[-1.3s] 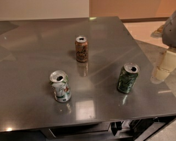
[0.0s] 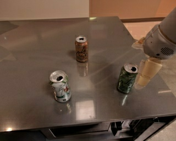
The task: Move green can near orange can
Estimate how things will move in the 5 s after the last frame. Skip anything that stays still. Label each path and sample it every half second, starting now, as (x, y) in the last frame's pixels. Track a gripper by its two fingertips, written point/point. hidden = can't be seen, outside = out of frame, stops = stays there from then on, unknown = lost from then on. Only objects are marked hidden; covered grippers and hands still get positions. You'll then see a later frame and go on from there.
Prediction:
green LaCroix can: (128, 78) (128, 78) (127, 78) (126, 76) (123, 71) (115, 61) (108, 53) (104, 53) (102, 53) (101, 52) (100, 52)
robot gripper: (137, 88)/(132, 46) (134, 90)/(128, 50) (130, 87)/(125, 59) (125, 81)/(122, 64) (122, 75)/(119, 58) (114, 64)/(112, 48) (106, 56)/(105, 42) (102, 55)/(101, 42) (99, 54)/(99, 41) (98, 54)/(98, 41) (97, 53)/(97, 41)

